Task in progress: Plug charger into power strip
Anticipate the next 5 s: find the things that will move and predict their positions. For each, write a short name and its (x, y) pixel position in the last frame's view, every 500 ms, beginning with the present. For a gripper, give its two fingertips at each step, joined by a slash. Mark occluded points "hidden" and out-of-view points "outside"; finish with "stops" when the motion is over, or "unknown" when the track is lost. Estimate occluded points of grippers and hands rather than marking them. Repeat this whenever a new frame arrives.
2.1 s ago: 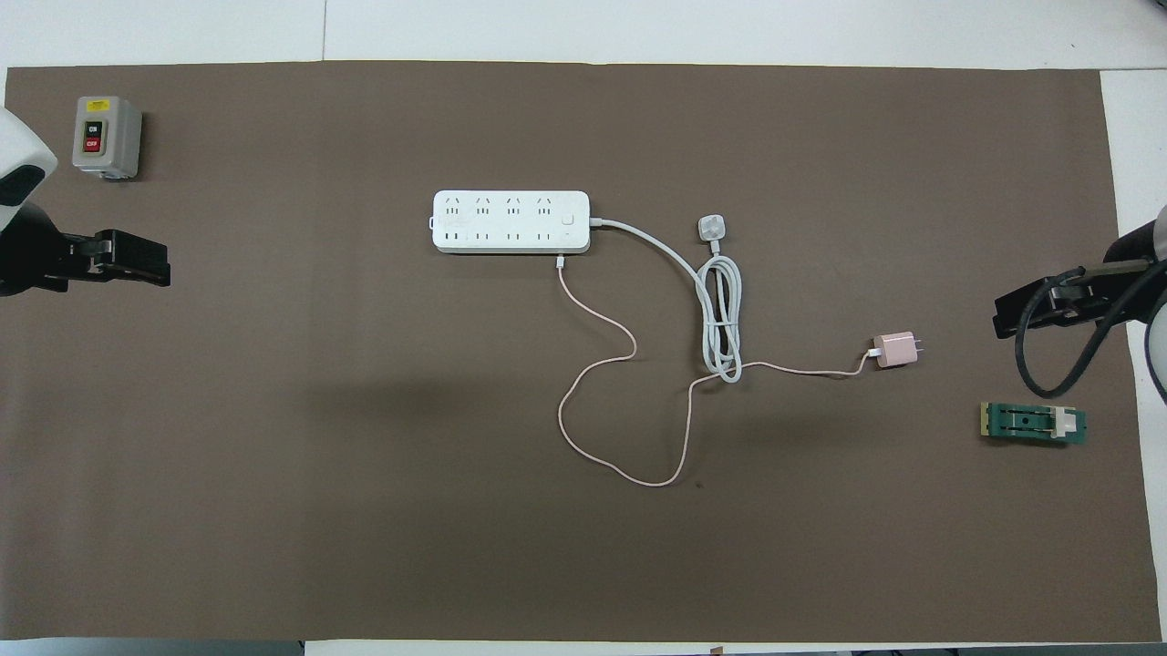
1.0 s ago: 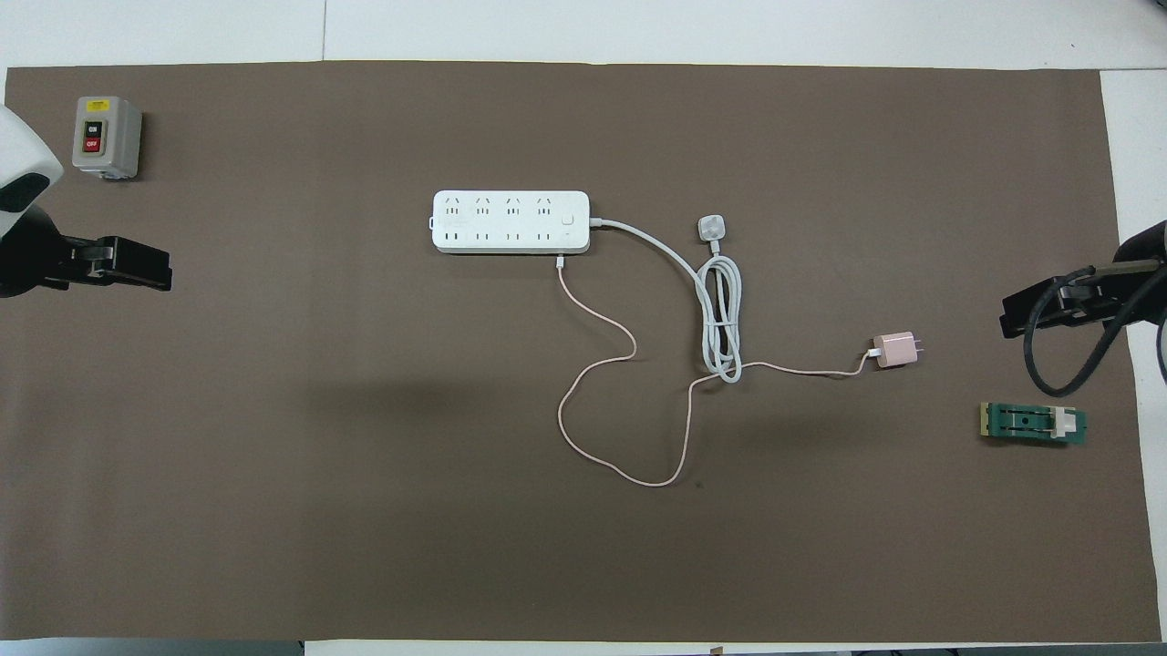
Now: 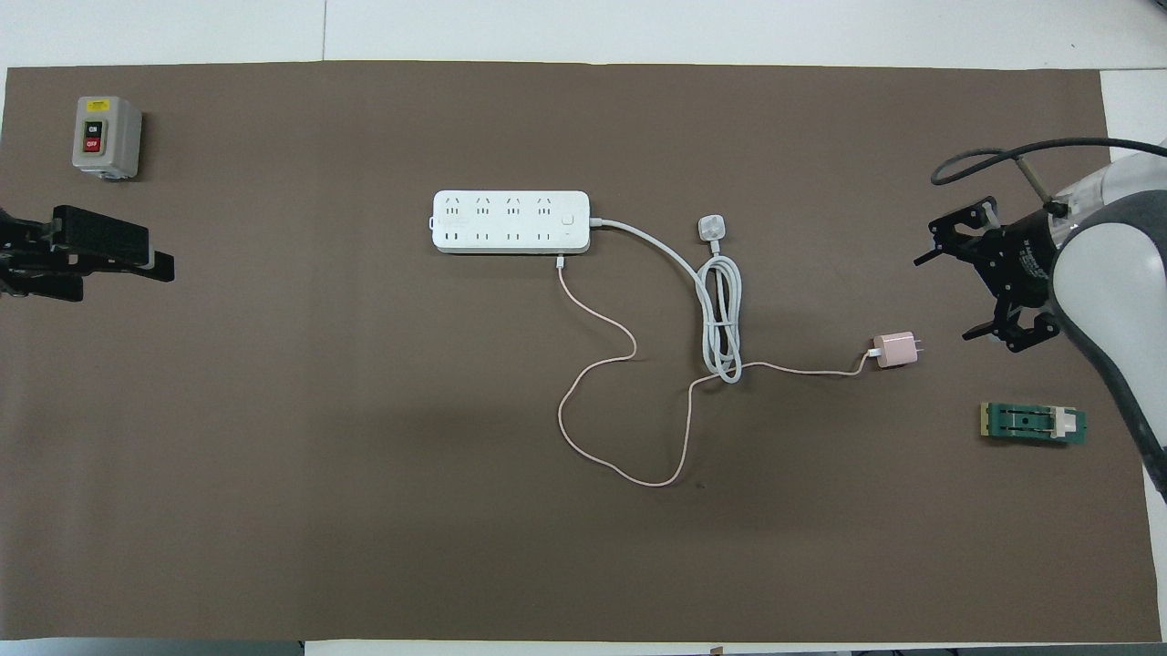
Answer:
pink charger with cable: (895, 350) (895, 350) (895, 350) (895, 350) (895, 350) (890, 348) (848, 323) (766, 291) (679, 292) (623, 296) (606, 287)
robot's left gripper: (167, 268)/(80, 289) (284, 229)/(225, 260) (367, 174)/(341, 220) (442, 212)/(434, 245) (500, 234)/(506, 259) (535, 238)/(544, 266) (543, 241)/(548, 265) (550, 243)/(553, 266) (551, 243)/(554, 265) (550, 244)/(553, 264) (548, 255)/(550, 275)
robot's right gripper: (962, 328)/(919, 261) (928, 338)/(908, 274) (925, 354)/(905, 291) (910, 381)/(887, 321) (905, 378)/(887, 325) (892, 362)/(883, 333) (855, 336)/(848, 304) (768, 311)/(764, 276) (678, 312)/(678, 276) (614, 317)/(615, 281) (603, 307)/(605, 271)

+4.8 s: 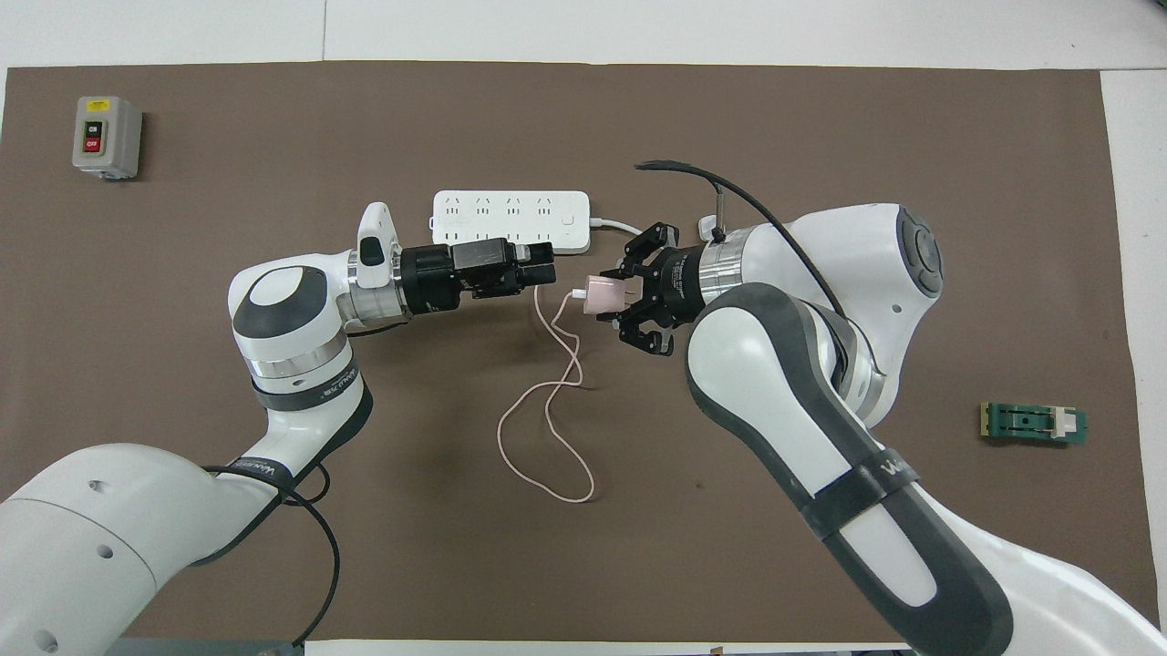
pink charger with cable: (605, 293) (603, 277) (587, 279) (576, 286) (576, 286) (576, 286) (576, 286) (550, 264) (477, 228) (352, 242) (266, 254)
robot's left gripper: (549, 249)/(551, 269) (547, 273)/(548, 290) (551, 276)/(548, 293) (554, 278)/(550, 295) (562, 282)/(556, 298) (565, 286)/(560, 298) (569, 291)/(567, 295) (548, 269)/(545, 273) (462, 233)/(457, 238) (361, 246)/(351, 253) (250, 252)/(230, 260)
robot's right gripper: (603, 314)/(605, 278) (601, 294)/(603, 259) (587, 298)/(586, 263) (576, 305)/(574, 270) (576, 305)/(574, 270) (576, 305)/(574, 270) (576, 305)/(575, 270) (586, 310)/(584, 249) (675, 315)/(654, 243) (877, 319)/(818, 260) (1010, 338)/(923, 307)

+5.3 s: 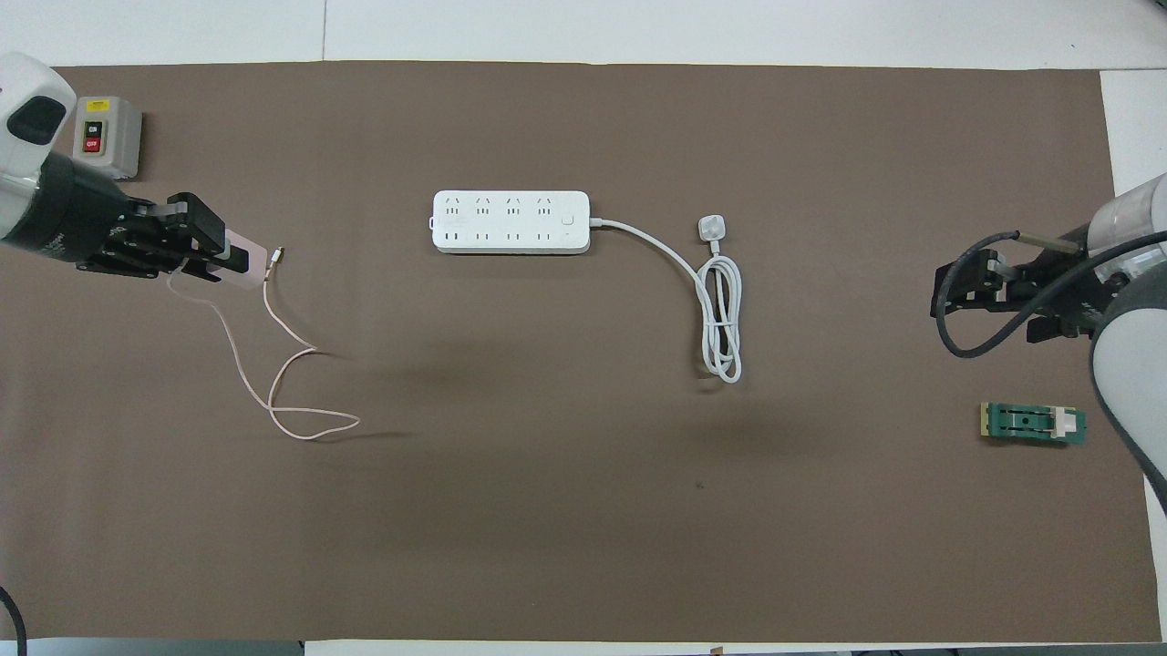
pink charger with cable: (243, 261) (210, 264) (235, 280) (309, 250) (388, 228) (432, 214) hidden hidden hidden hidden hidden
robot's left gripper: (242, 263)/(220, 271) (210, 262)/(184, 270) (232, 272)/(204, 287) (312, 242)/(293, 263) (403, 216)/(397, 239) (439, 195)/(438, 218) (439, 195)/(438, 217) (437, 210)/(436, 232) (445, 218)/(444, 240) (460, 225)/(459, 246) (454, 223)/(453, 244)
robot's right gripper: (1034, 320)/(943, 301) (1048, 308)/(956, 300) (1062, 309)/(969, 299) (1120, 314)/(1024, 304) (1125, 297)/(1028, 294) stops

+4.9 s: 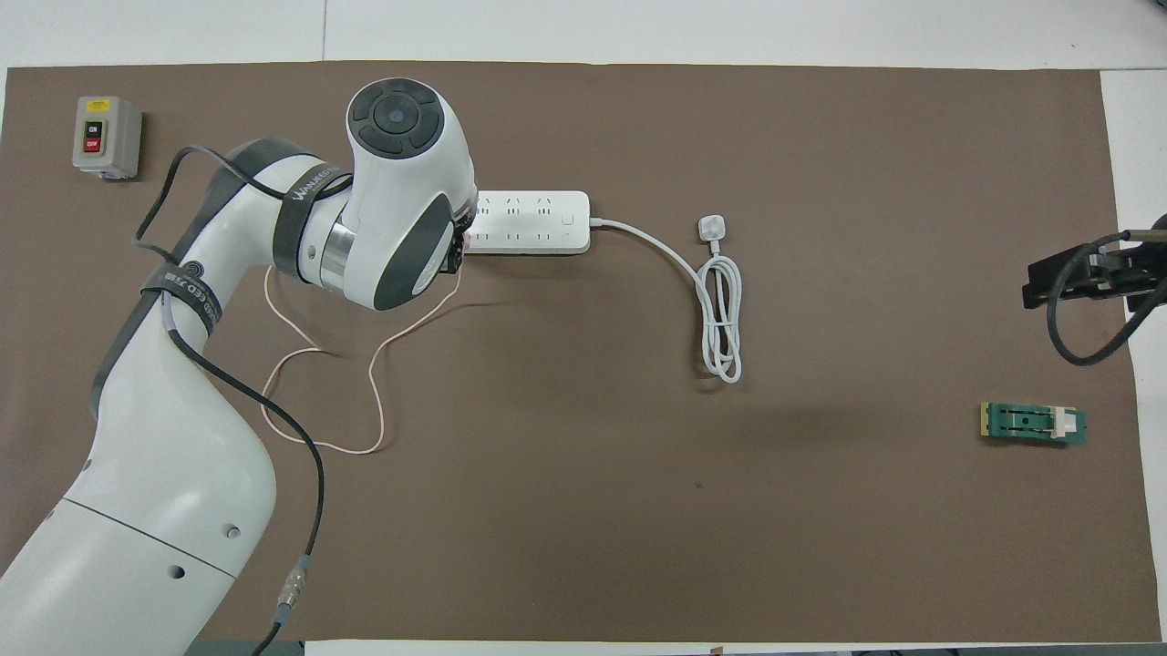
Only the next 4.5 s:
robot's left gripper: (456, 223)/(455, 244) (452, 218)/(450, 240) (453, 220)/(451, 241) (453, 220)/(452, 241) (454, 220)/(452, 241) (430, 185)/(417, 247) (314, 162)/(270, 231) (95, 165)/(4, 218) (43, 230)/outside (118, 294)/(14, 302)

